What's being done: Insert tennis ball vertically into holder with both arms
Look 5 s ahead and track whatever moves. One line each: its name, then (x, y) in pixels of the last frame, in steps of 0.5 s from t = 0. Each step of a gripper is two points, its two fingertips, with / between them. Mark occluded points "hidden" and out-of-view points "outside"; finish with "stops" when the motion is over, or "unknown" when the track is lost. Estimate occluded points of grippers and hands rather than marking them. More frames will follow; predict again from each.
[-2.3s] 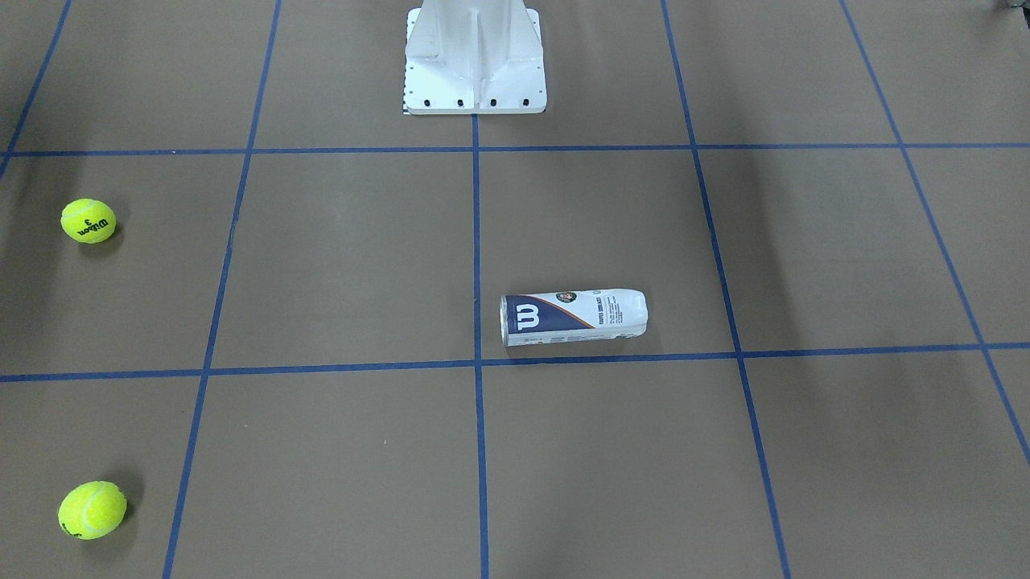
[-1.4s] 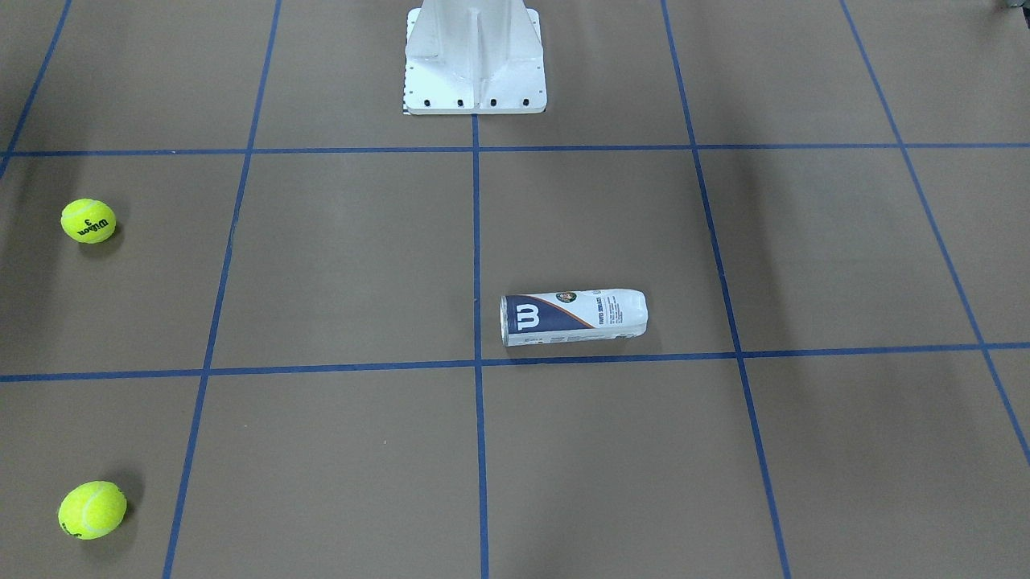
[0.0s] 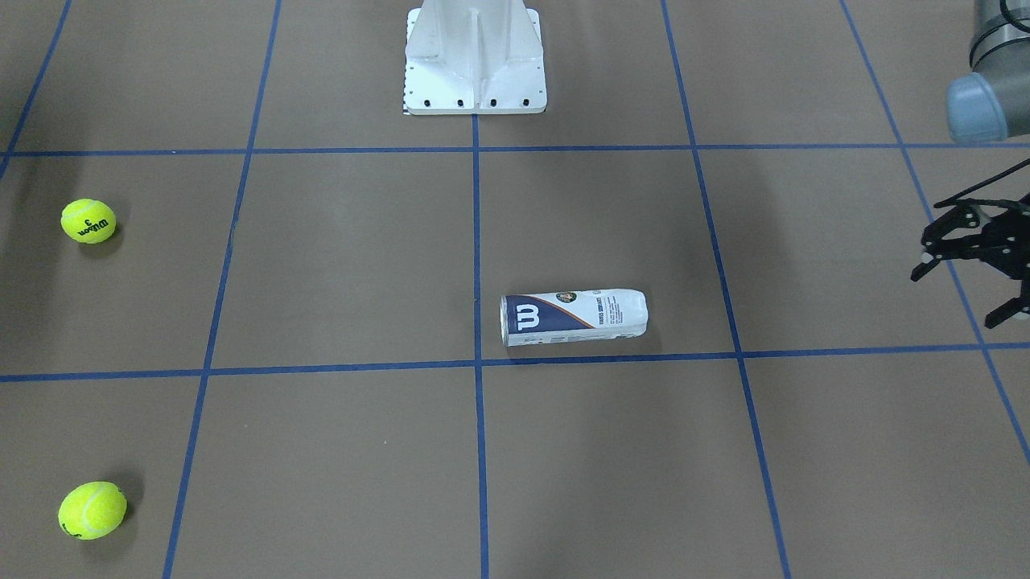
robot's left gripper: (997, 320)/(926, 277) (788, 347)/(731, 289) (618, 329)/(587, 272) (555, 318)/(545, 263) (532, 321)/(526, 269) (527, 336)/(519, 286) (518, 340)/(509, 290) (512, 345)/(503, 295) (507, 347)/(499, 297) stops

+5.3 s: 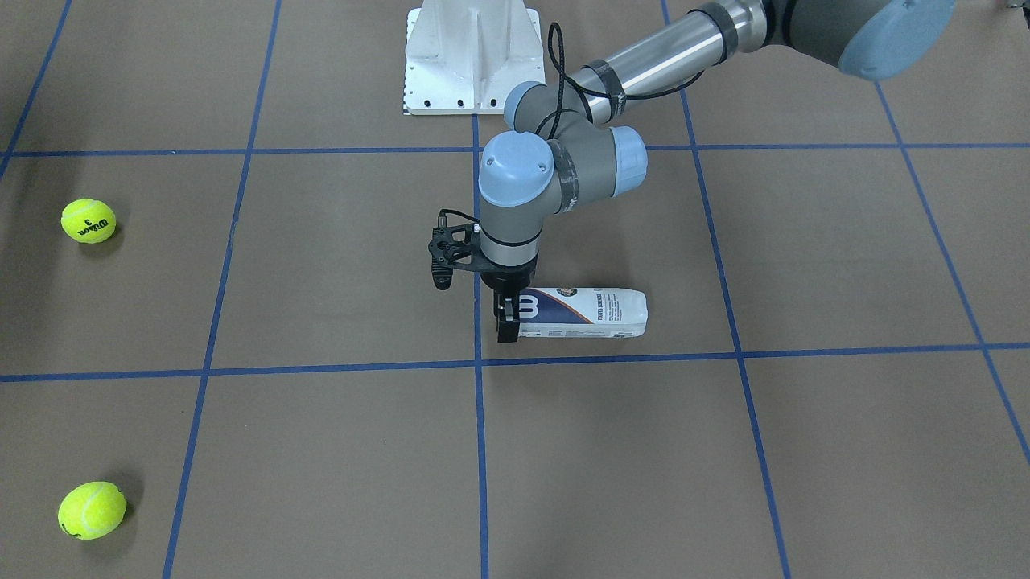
Wilson tennis ball can: (575, 312) (552, 299) (522, 283) (470, 259) (419, 235) (441, 266) (461, 284) (466, 289) stops
robot's left gripper: (503, 345)/(500, 303) (487, 338)/(485, 298) (439, 299)/(432, 256) (395, 246)/(376, 198) (412, 213)/(382, 158) (456, 258)/(423, 205) (469, 285)/(438, 235) (470, 296)/(441, 247) (471, 296)/(441, 245) (476, 300)/(443, 245) (477, 304)/(445, 249)

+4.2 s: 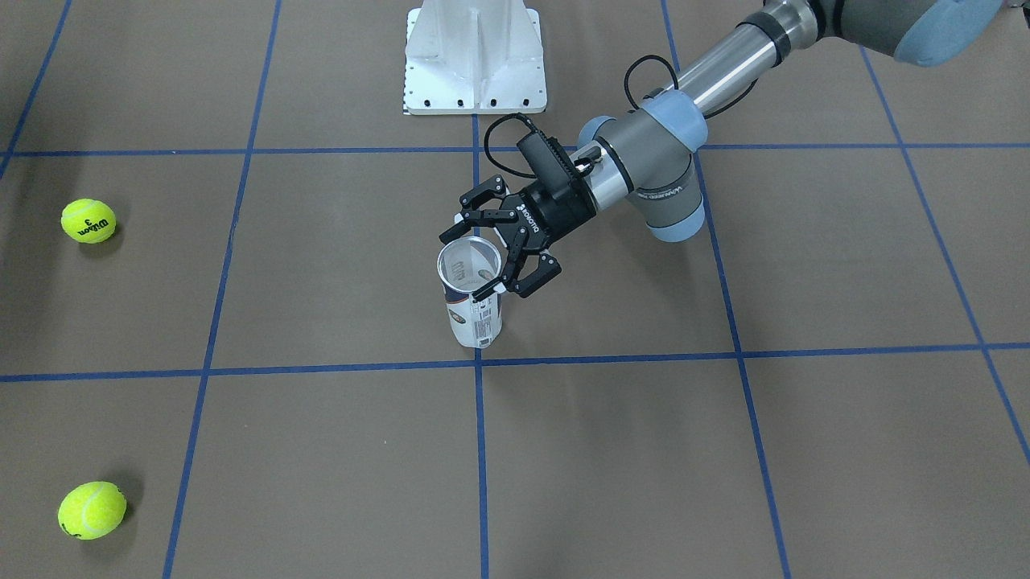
yellow tennis ball: (88, 220) (88, 220) (88, 220) (88, 220) (88, 220) (88, 220) (88, 220) (89, 220) (96, 220) (103, 220) (141, 231)
robot's right gripper: outside outside outside outside (15, 248)/outside (97, 240)/(34, 238) (85, 212)/(19, 212) (100, 218)/(35, 220) (110, 224)/(47, 227) (112, 224)/(66, 227) (150, 234)/(106, 241)

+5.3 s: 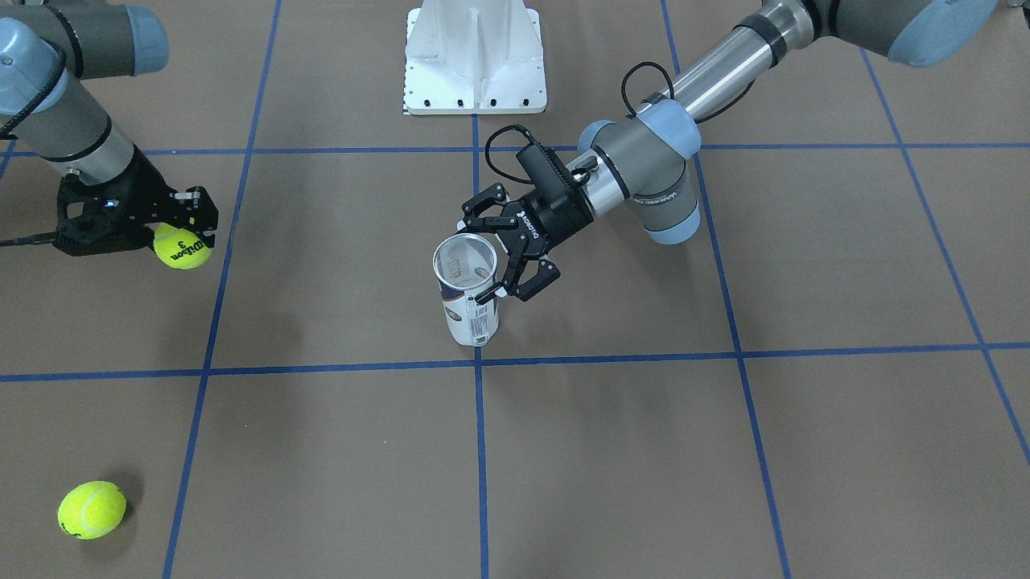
yellow tennis ball: (182, 243) (294, 239) (406, 234) (449, 266) (463, 312) (462, 330) stops
robot's right gripper: (202, 244)/(155, 250) (331, 230)/(281, 232) (447, 230)/(394, 227) (484, 236)/(430, 231) (494, 235)/(423, 229) (493, 236)/(418, 231) (407, 279)/(328, 282) (254, 327)/(165, 343) (108, 409)/(15, 436) (55, 482)/outside (91, 501)/(4, 529)

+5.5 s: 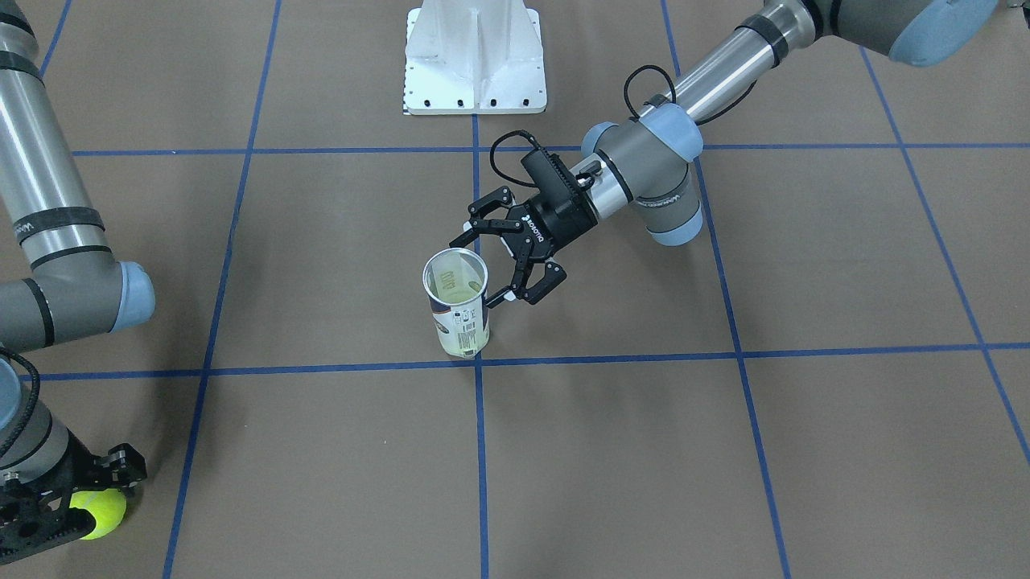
yellow tennis ball: (93, 510) (132, 493) (170, 476) (247, 416) (340, 338) (432, 259) (452, 272) (457, 299) stops
robot's left gripper: (483, 305)/(451, 252) (484, 306)/(452, 253) (485, 306)/(452, 253) (485, 306)/(452, 253) (485, 307)/(452, 254) (485, 308)/(452, 255) (484, 308)/(452, 255) (484, 308)/(452, 255) (483, 308)/(450, 255) (489, 307)/(454, 253) (526, 305)/(487, 248)
robot's right gripper: (115, 500)/(31, 528) (115, 509)/(55, 527) (177, 485)/(120, 497) (282, 394)/(228, 400) (403, 288)/(351, 290) (474, 240)/(420, 239) (487, 235)/(410, 233) (485, 235)/(408, 234) (430, 255)/(350, 261) (294, 300)/(208, 314) (131, 335)/(36, 358)

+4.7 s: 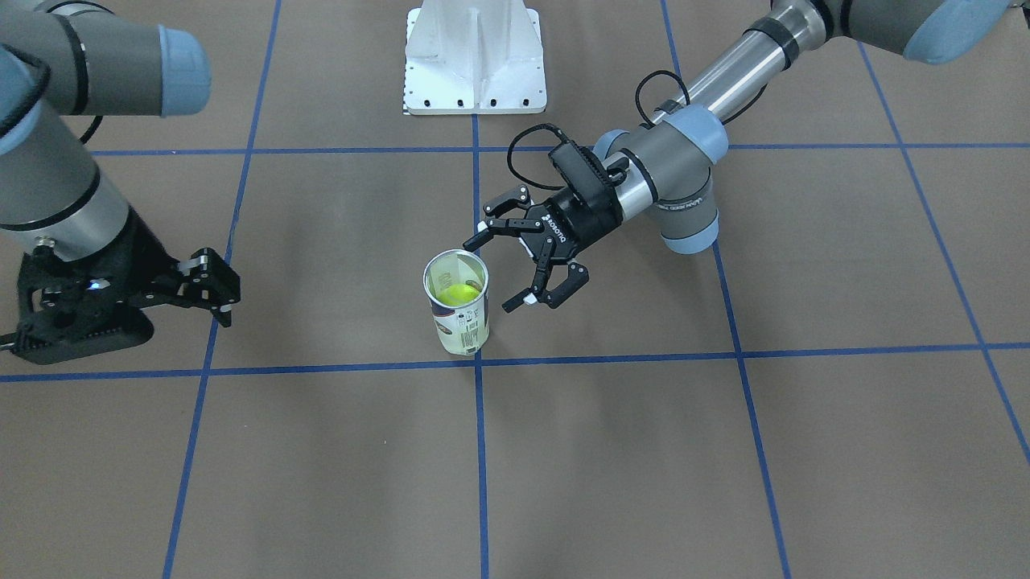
robot's left gripper: (501, 307)/(464, 252) (565, 303)/(522, 246) (735, 342)/(675, 293) (931, 392)/(855, 349) outside outside outside outside outside stops
robot's right gripper: (221, 318)/(131, 336) (50, 343)/outside outside outside outside outside outside outside stops

